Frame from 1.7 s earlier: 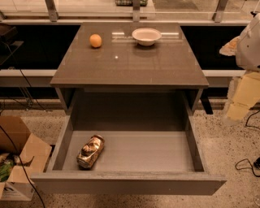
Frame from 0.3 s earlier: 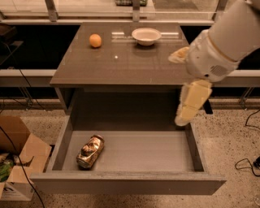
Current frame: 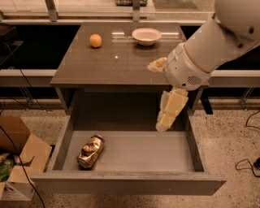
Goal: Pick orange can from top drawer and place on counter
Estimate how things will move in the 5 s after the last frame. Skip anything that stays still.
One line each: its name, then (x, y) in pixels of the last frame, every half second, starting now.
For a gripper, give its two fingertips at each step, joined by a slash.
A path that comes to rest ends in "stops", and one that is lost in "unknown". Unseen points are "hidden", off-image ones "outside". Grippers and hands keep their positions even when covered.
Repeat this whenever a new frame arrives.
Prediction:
robot gripper: (148, 67)/(160, 129) (142, 73)/(156, 131) (129, 82)/(144, 137) (114, 94)/(128, 145) (98, 106)/(112, 153) (92, 112)/(101, 159) (89, 120)/(95, 166) (86, 129)/(91, 171) (82, 137)/(86, 173) (81, 142)/(86, 173) (81, 146)/(86, 173)

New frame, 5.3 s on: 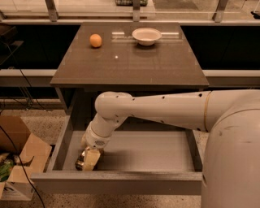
crumpled orange can: (89, 156) (89, 156) (89, 156) (89, 156) (88, 155) (89, 156) (91, 157) (89, 156) (90, 157) (86, 156) (83, 154)
robot gripper: (81, 146)/(86, 173) (81, 146)/(86, 173) (81, 146)/(86, 173) (82, 144)/(87, 173) (84, 139)/(88, 173) (84, 133)/(88, 172) (80, 125)/(87, 171) (81, 125)/(90, 170) (86, 128)/(97, 169) (89, 132)/(100, 168) (89, 137)/(100, 169)

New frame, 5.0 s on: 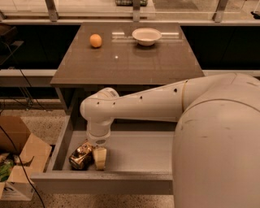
crumpled orange can: (83, 154) (82, 156) (80, 157) (78, 153) (84, 143) (96, 127) (106, 107) (108, 102) (113, 92) (126, 74) (135, 64)
robot gripper: (89, 137)/(100, 169) (87, 145)/(96, 161) (85, 147)/(93, 162) (86, 141)/(93, 159) (94, 132)/(98, 152) (107, 117)/(110, 137) (118, 98)/(119, 120) (119, 92)/(120, 115) (124, 83)/(126, 105) (136, 69)/(137, 88) (146, 60)/(145, 78)

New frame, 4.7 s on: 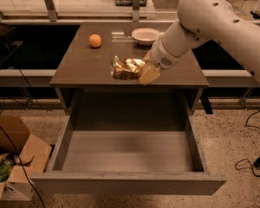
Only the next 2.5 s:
crumpled orange can: (130, 69) (138, 61) (143, 56) (146, 53) (146, 56) (145, 58)
robot gripper: (141, 64)/(141, 83) (148, 58)/(148, 75) (153, 54)/(152, 70) (156, 51)/(154, 67) (155, 51)/(152, 69) (154, 51)/(151, 70)

